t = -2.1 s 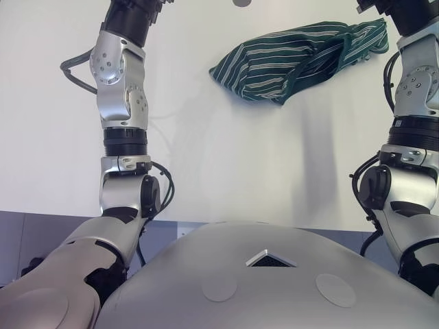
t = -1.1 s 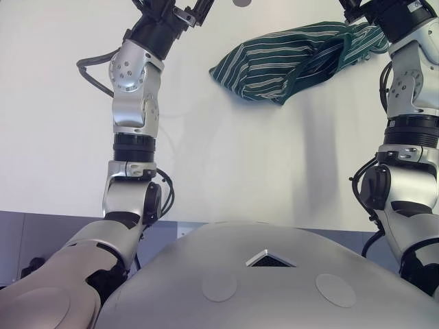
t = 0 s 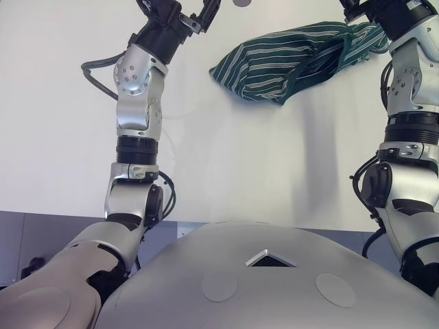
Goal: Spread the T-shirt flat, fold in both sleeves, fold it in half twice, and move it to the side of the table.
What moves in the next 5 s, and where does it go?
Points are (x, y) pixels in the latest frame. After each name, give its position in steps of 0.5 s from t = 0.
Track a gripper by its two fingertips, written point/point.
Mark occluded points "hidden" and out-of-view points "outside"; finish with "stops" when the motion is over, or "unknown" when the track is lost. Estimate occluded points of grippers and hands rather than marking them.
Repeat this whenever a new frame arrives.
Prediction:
green striped T-shirt: (296, 60) (296, 60) (296, 60) (295, 61) (294, 62) (294, 62) (291, 62) (267, 66) (237, 70) (227, 71) (236, 63)
left gripper: outside outside outside outside (209, 49)/(217, 84) (137, 47)/(154, 83) (220, 33)/(235, 71) (185, 41)/(198, 76) (150, 45)/(164, 78) (129, 41)/(147, 75) (130, 31)/(153, 67)
right gripper: outside outside outside outside (367, 13)/(337, 57) (313, 61)/(293, 109) (328, 37)/(298, 84) (330, 44)/(297, 87) (314, 32)/(283, 75) (315, 16)/(287, 61) (350, 16)/(316, 53)

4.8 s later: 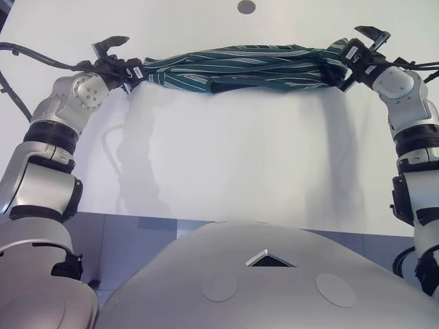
green striped T-shirt: (244, 69) (223, 55) (221, 57) (219, 59) (220, 59) (220, 58) (230, 28) (208, 10) (211, 44) (223, 91) (234, 137)
left gripper: (130, 38)/(150, 72) (130, 20)/(157, 59) (145, 52)/(160, 88) (154, 72)/(160, 105) (155, 68)/(160, 94) (162, 79)/(163, 86) outside outside outside outside (185, 217)/(185, 222)
right gripper: (354, 27)/(323, 69) (345, 0)/(305, 30) (312, 29)/(288, 69) (284, 50)/(275, 95) (277, 54)/(274, 86) (272, 77)/(271, 85) outside outside outside outside (297, 198)/(300, 204)

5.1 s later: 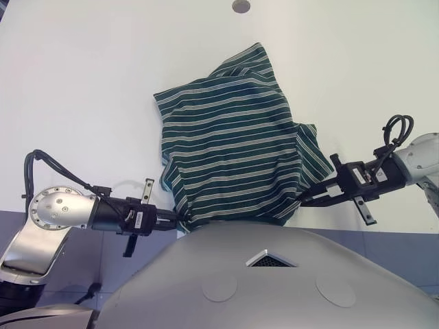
green striped T-shirt: (237, 147) (237, 147) (238, 143) (241, 129) (250, 137) (251, 129) (251, 120) (253, 115) (260, 134) (273, 139) (278, 140)
left gripper: (185, 217)/(185, 222) (199, 124)/(203, 138) (205, 52)/(210, 73) (174, 57)/(178, 78) (141, 37)/(152, 59) (144, 23)/(159, 42) (146, 9)/(165, 25) outside (250, 71)/(247, 96) (223, 64)/(226, 86) (115, 48)/(130, 58)
right gripper: (297, 198)/(300, 204) (261, 144)/(265, 157) (238, 100)/(242, 118) (261, 104)/(263, 120) (270, 107)/(270, 124) (272, 70)/(270, 90) (273, 34)/(269, 56) (246, 66)/(244, 85) (246, 124)/(246, 143) (271, 136)/(273, 155) (282, 138)/(285, 156)

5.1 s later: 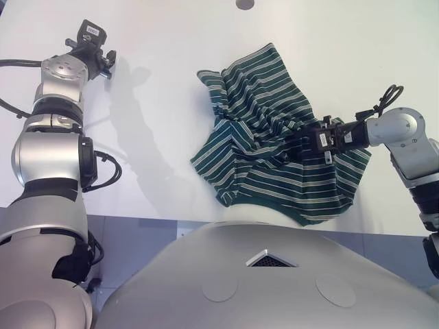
green striped T-shirt: (278, 141) (273, 138) (264, 133) (216, 109) (232, 119) (245, 112) (257, 104) (256, 109) (255, 109) (247, 107) (244, 106)
left gripper: (98, 45)/(115, 54) outside (182, 64)/(187, 88) outside outside outside (194, 134)/(194, 159) (181, 137)/(181, 161) (170, 119)/(176, 138) (140, 104)/(150, 122) (135, 113)/(147, 128)
right gripper: (283, 138)/(286, 156) (268, 96)/(263, 119) (260, 86)/(255, 107) (266, 95)/(261, 113) (260, 57)/(257, 78) (287, 39)/(280, 58) (316, 24)/(305, 40) (341, 11)/(327, 26) (342, 7)/(328, 23) (347, 11)/(333, 26) (350, 19)/(336, 33)

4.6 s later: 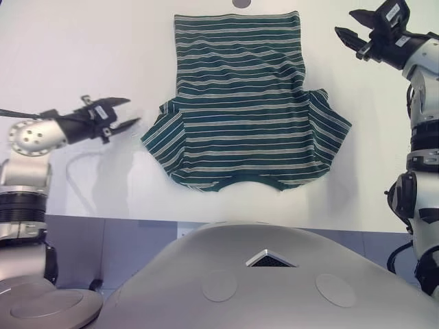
left gripper: (130, 100)/(141, 118) (137, 117)/(149, 132) (143, 134)/(158, 145) (147, 139)/(155, 144) (155, 124)/(158, 127) (179, 112)/(182, 115) (218, 122)/(221, 125) (215, 108)/(224, 119) (204, 93)/(219, 110) stops
right gripper: (348, 12)/(334, 27) (351, 21)/(337, 36) (354, 30)/(340, 44) (354, 32)/(339, 45) (351, 34)/(336, 46) (348, 35)/(334, 48) (346, 34)/(332, 47) (356, 58)/(344, 67) (364, 88)/(354, 94) (347, 121)/(340, 130) (341, 116)/(336, 121)

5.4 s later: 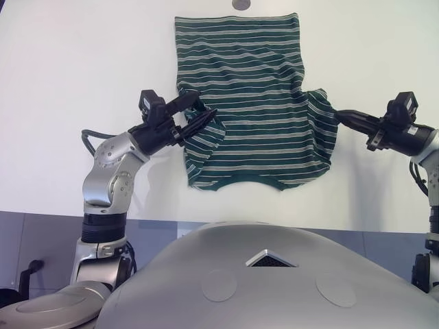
left gripper: (201, 92)/(217, 109) (202, 91)/(218, 109) (202, 90)/(219, 109) (160, 120)/(165, 162) (189, 155)/(188, 189) (192, 163)/(192, 181) (198, 174)/(197, 179) (205, 171)/(203, 187) (212, 168)/(208, 195) (211, 170)/(208, 193) (204, 174)/(204, 183)
right gripper: (336, 111)/(334, 114) (310, 111)/(307, 119) (283, 112)/(280, 124) (357, 117)/(355, 151) (310, 151)/(310, 184) (311, 162)/(310, 179) (315, 170)/(315, 173) (320, 171)/(320, 175) (326, 172)/(326, 176) (325, 173)/(325, 177) (319, 173)/(320, 177)

